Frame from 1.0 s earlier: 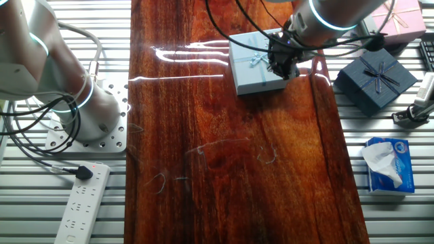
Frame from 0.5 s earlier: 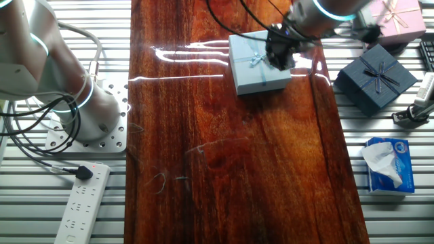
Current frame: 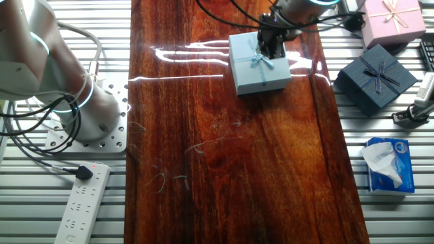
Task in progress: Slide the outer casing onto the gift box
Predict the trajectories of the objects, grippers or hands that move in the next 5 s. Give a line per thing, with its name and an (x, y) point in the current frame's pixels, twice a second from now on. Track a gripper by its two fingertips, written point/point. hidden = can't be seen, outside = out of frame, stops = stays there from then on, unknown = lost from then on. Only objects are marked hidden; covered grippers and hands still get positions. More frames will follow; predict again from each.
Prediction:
gripper: (259, 50)/(259, 50) (257, 43)/(257, 43) (256, 38)/(256, 38) (256, 35)/(256, 35) (256, 33)/(256, 33) (256, 35)/(256, 35) (255, 38)/(255, 38) (255, 39)/(255, 39) (255, 38)/(255, 38) (255, 31)/(255, 31) (254, 28)/(254, 28)

